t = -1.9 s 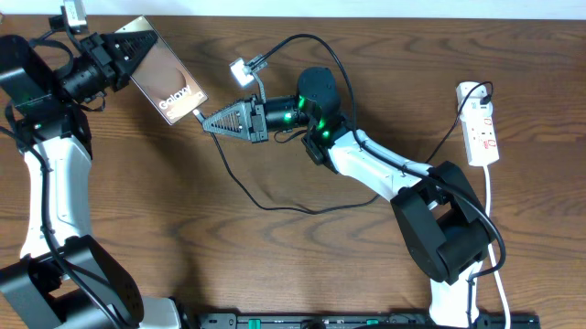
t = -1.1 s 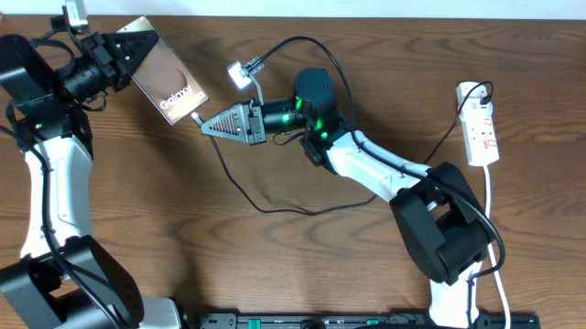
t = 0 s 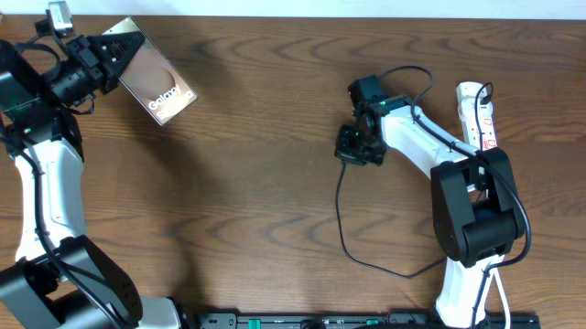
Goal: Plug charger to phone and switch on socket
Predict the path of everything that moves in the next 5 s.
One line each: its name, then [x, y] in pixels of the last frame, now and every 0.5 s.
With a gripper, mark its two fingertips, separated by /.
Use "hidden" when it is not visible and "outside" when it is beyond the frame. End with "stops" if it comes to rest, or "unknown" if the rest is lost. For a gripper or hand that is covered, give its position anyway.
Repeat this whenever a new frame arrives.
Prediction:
Galaxy smartphone: [149, 71] [149, 71] [149, 71] [149, 71] [151, 71] [165, 74] [172, 79] [173, 80] [173, 81] [175, 82] [181, 83]
black charger cable: [423, 271] [431, 283] [420, 268] [397, 240] [363, 227] [348, 213] stops
robot's left gripper: [142, 37]/[142, 36] [142, 37]/[142, 36] [142, 37]/[142, 36] [142, 37]/[142, 36] [143, 37]/[143, 37] [163, 40]/[163, 40] [173, 45]/[173, 45] [173, 46]/[173, 45] [173, 46]/[173, 46] [175, 48]/[175, 48] [184, 49]/[184, 49]
robot's right gripper: [347, 161]/[347, 161] [359, 183]/[359, 183] [356, 183]/[356, 183] [272, 131]/[272, 131] [218, 168]/[218, 168] [207, 153]/[207, 153] [209, 146]/[209, 146] [207, 150]/[207, 150] stops

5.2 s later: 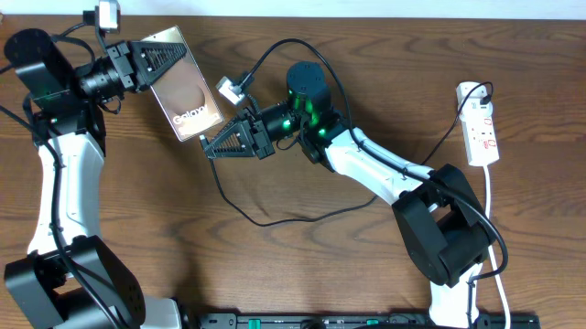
Galaxy smartphone: [181, 83] [181, 84] [181, 85] [181, 85] [181, 86] [181, 86] [181, 87] [181, 86] [180, 85] [179, 85] [169, 86]
robot's right gripper: [208, 153]/[208, 153] [209, 153]/[209, 153] [209, 153]/[209, 153] [209, 153]/[209, 153] [209, 152]/[209, 152] [208, 153]/[208, 153] [208, 152]/[208, 152] [208, 151]/[208, 151] [207, 148]/[207, 148] [204, 143]/[204, 141] [203, 140]/[206, 132]

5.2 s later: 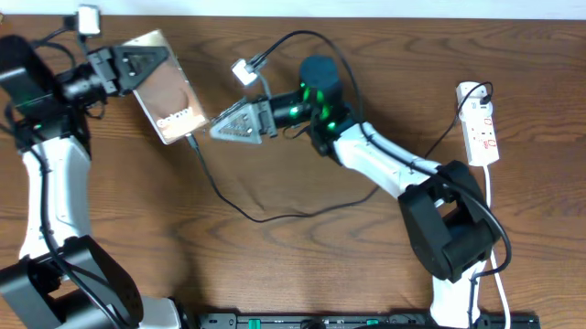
Galaxy smartphone: [166, 87] [163, 120] [180, 157] [181, 163] [180, 166] [183, 166] [185, 168] [188, 170] stops
black charger cable: [342, 206] [346, 214] [366, 231] [370, 233] [373, 234] [378, 236] [382, 237] [387, 239] stops
robot's left gripper: [162, 52]/[162, 52] [161, 96]/[161, 95] [176, 139]/[176, 138] [173, 149]/[174, 148] [173, 150]/[174, 149] [172, 153]/[174, 149] [170, 158]/[176, 147] [169, 169]/[177, 154] [166, 176]/[176, 160] [166, 180]/[176, 163] [148, 187]/[161, 171]
robot's right gripper: [216, 129]/[218, 122] [239, 112]/[240, 108] stops

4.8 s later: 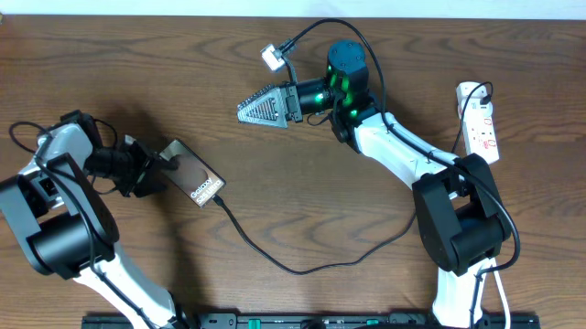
robot's left gripper: [161, 186]/[172, 169] [125, 161]/[145, 143] [151, 133]/[178, 122] [158, 133]/[185, 122] stops
robot's right gripper: [240, 116]/[240, 111] [241, 118]/[240, 112] [273, 115]/[289, 129] [370, 80]/[410, 89] [529, 81]/outside [505, 88]/[556, 110] [533, 105]/[562, 132] [509, 111]/[535, 129] [479, 107]/[506, 118] [476, 104]/[505, 115] [467, 112]/[493, 125]

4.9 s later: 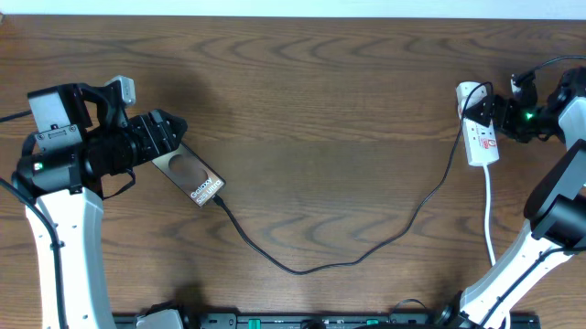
robot's right gripper: [467, 112]/[494, 125] [467, 110]/[493, 123] [469, 105]/[495, 118] [460, 101]/[486, 114] [460, 99]/[487, 114] [461, 99]/[488, 114] [462, 102]/[491, 118] [461, 102]/[489, 119] [460, 101]/[486, 119] [457, 103]/[484, 120] [455, 105]/[484, 120]

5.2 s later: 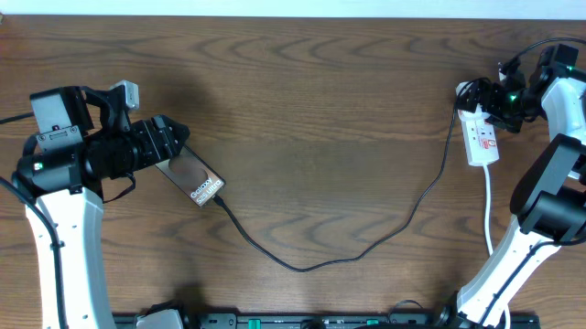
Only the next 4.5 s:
robot's right gripper: [455, 105]/[484, 120] [454, 105]/[483, 121] [453, 104]/[483, 121] [454, 103]/[483, 121] [457, 101]/[484, 120] [456, 101]/[482, 122] [455, 101]/[481, 122] [465, 102]/[497, 123] [492, 88]/[530, 114] [493, 97]/[532, 125]

